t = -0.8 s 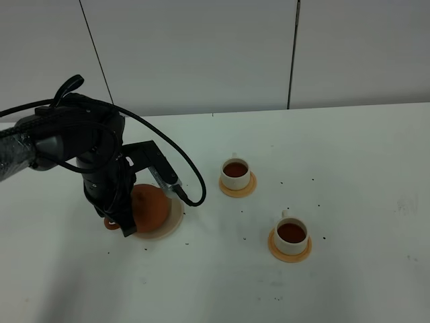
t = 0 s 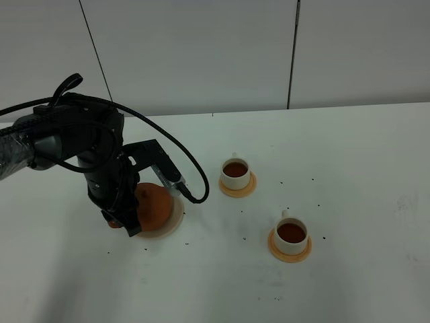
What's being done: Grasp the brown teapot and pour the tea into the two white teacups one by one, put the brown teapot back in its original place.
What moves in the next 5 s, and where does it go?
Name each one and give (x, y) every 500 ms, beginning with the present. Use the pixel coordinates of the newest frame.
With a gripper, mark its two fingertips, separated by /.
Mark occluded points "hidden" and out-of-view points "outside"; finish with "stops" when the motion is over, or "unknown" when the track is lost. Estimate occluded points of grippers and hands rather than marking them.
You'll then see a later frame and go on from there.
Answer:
black robot gripper: (135, 234)/(115, 221) (135, 222)/(115, 210) (126, 199)/(104, 186) outside outside outside outside outside outside outside outside

